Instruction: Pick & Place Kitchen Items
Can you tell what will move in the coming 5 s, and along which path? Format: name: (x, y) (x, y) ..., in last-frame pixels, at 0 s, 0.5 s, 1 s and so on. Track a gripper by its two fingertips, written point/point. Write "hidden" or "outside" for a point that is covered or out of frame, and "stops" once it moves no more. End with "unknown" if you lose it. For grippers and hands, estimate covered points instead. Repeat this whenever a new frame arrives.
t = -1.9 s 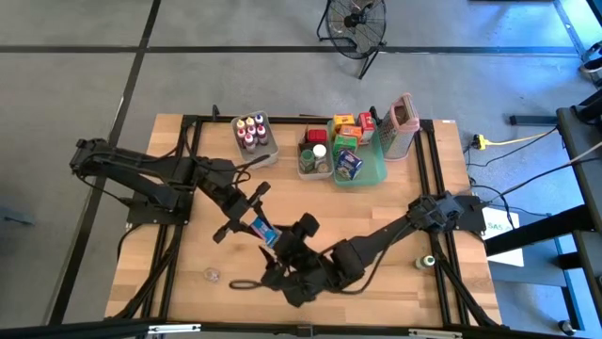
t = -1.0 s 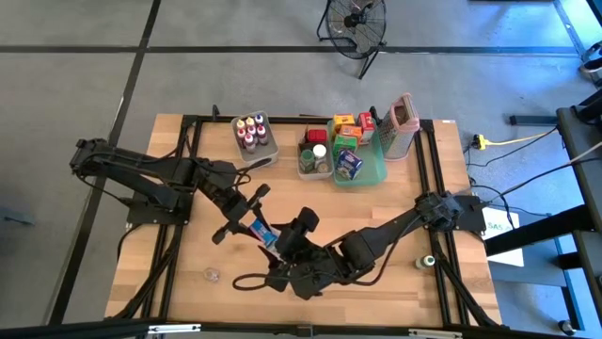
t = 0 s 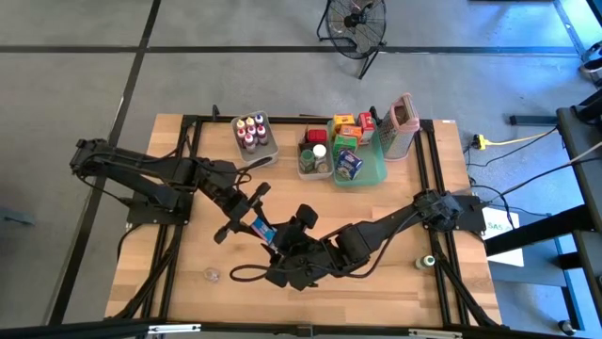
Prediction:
light blue and pink box: (265, 233) (265, 233) (266, 233) (289, 235) (311, 237) (355, 198) (405, 143) (428, 130) (417, 143) (407, 156) (403, 145)
robot's left gripper: (272, 232)/(265, 239) (272, 232)/(265, 239) (274, 229)/(265, 240) (277, 223)/(264, 239) (272, 203)/(261, 221) (274, 183)/(265, 201) (273, 165)/(269, 182) (269, 165)/(266, 181) (274, 162)/(271, 179) (284, 164)/(281, 180) (288, 155)/(285, 171)
robot's right gripper: (262, 241)/(272, 224) (265, 239)/(271, 226) (266, 237)/(272, 226) (276, 248)/(282, 237) (310, 247)/(318, 237) (349, 212)/(356, 200) (419, 137)/(424, 125) (430, 140)/(434, 132) (421, 158)/(422, 149) (419, 162)/(421, 153) (410, 165)/(412, 155)

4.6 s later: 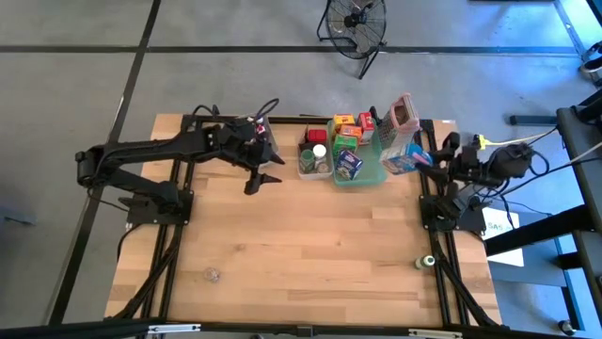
light blue and pink box: (404, 159) (402, 142) (400, 124) (399, 100) (387, 118) (374, 136) (373, 140) (370, 147) (368, 150) stops
robot's left gripper: (285, 165)/(282, 181) (287, 155)/(285, 171) (287, 154)/(284, 170) (285, 151)/(284, 167) (278, 158)/(276, 173) (275, 156)/(273, 172) stops
robot's right gripper: (416, 165)/(417, 156) (409, 161)/(412, 151) (426, 127)/(432, 117) (401, 106)/(407, 96) (379, 110)/(384, 104) (376, 139)/(381, 134) (372, 148)/(378, 144) (369, 151)/(376, 147) (365, 153)/(371, 149) (362, 154)/(372, 148) (361, 148)/(373, 140)

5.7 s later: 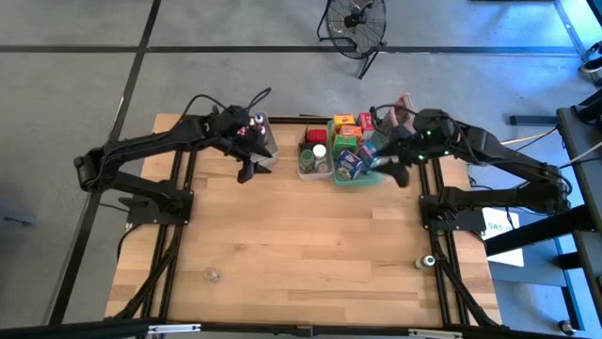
robot's left gripper: (272, 158)/(271, 173) (285, 171)/(281, 186) (287, 168)/(281, 184) (285, 171)/(278, 186) (280, 175)/(274, 190) (281, 179)/(274, 193) (281, 187)/(273, 201) stops
robot's right gripper: (369, 169)/(371, 156) (405, 229)/(405, 220) (425, 253)/(437, 247) (426, 255)/(441, 251) (418, 257)/(433, 254) (414, 257)/(430, 254) (414, 257)/(429, 254) (418, 258)/(433, 255) (417, 259)/(433, 256) (420, 263)/(436, 259) (416, 264)/(432, 261)

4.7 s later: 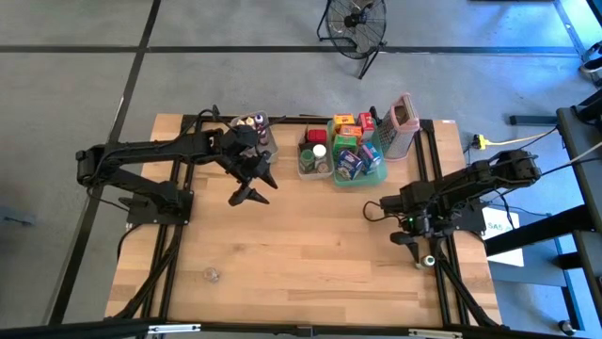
small green bottle with white cap: (425, 262) (425, 262) (425, 262) (425, 262) (424, 263) (401, 263) (354, 220) (313, 168) (313, 144) (303, 135) (299, 132)
robot's left gripper: (277, 189)/(269, 203) (275, 190)/(267, 204) (274, 192)/(266, 206) (272, 197)/(264, 210) (271, 197)/(264, 210) (273, 196)/(266, 209) (273, 196)/(266, 209) (289, 193)/(278, 207) (291, 138)/(281, 158) (304, 137)/(300, 156) (308, 131)/(307, 150)
robot's right gripper: (417, 263)/(433, 260) (420, 267)/(435, 263) (418, 268)/(434, 265) (416, 270)/(431, 266) (420, 270)/(430, 268) (406, 272)/(414, 270) (338, 245)/(341, 243) (313, 185)/(309, 176) (308, 155)/(305, 142) (297, 146)/(295, 133) (294, 143)/(293, 130)

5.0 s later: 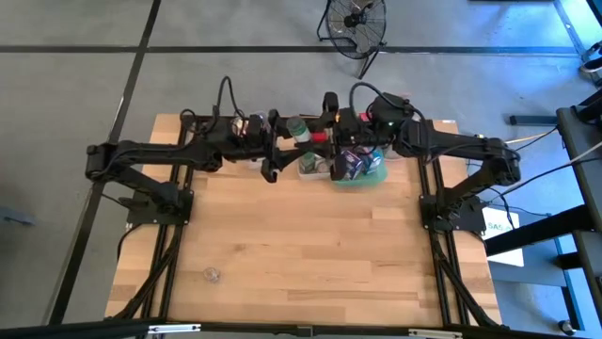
small green bottle with white cap: (299, 132) (294, 132) (293, 132) (293, 132) (293, 133) (286, 134) (272, 137) (264, 138) hidden hidden hidden
robot's left gripper: (308, 131)/(307, 150) (309, 131)/(307, 150) (310, 132)/(309, 150) (310, 137)/(309, 145) (310, 139)/(309, 147) (309, 139)/(307, 148) (294, 145)/(294, 154) (243, 119)/(241, 126) (243, 125)/(237, 128) stops
robot's right gripper: (294, 143)/(293, 130) (288, 145)/(287, 133) (287, 146)/(285, 134) (286, 148)/(285, 137) (286, 151)/(284, 137) (292, 152)/(290, 129) (322, 141)/(323, 116) (322, 156)/(322, 132) (323, 160)/(323, 137) (326, 164)/(325, 141) (328, 167)/(327, 145)

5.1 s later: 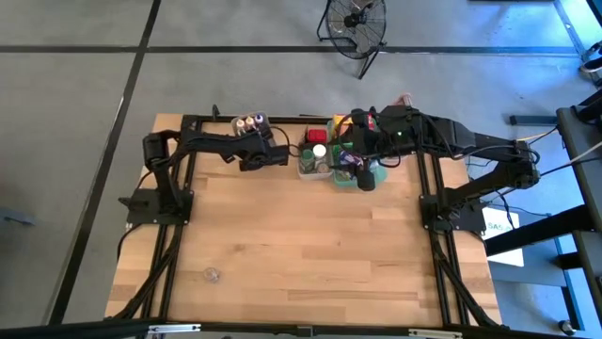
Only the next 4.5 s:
robot's left gripper: (244, 130)/(238, 133) (247, 135)/(240, 139) (247, 139)/(240, 143) (250, 138)/(242, 142) (266, 116)/(259, 122) (250, 140)/(251, 151) (235, 176)/(238, 193) (210, 224)/(209, 243) (197, 248)/(192, 269) (202, 258)/(196, 278)
robot's right gripper: (329, 167)/(328, 145) (330, 169)/(329, 147) (331, 170)/(329, 148) (331, 170)/(329, 148) (331, 170)/(329, 148) (331, 170)/(330, 148) (332, 170)/(330, 148) (334, 191)/(329, 170) (317, 239)/(308, 216) (307, 285)/(297, 259)

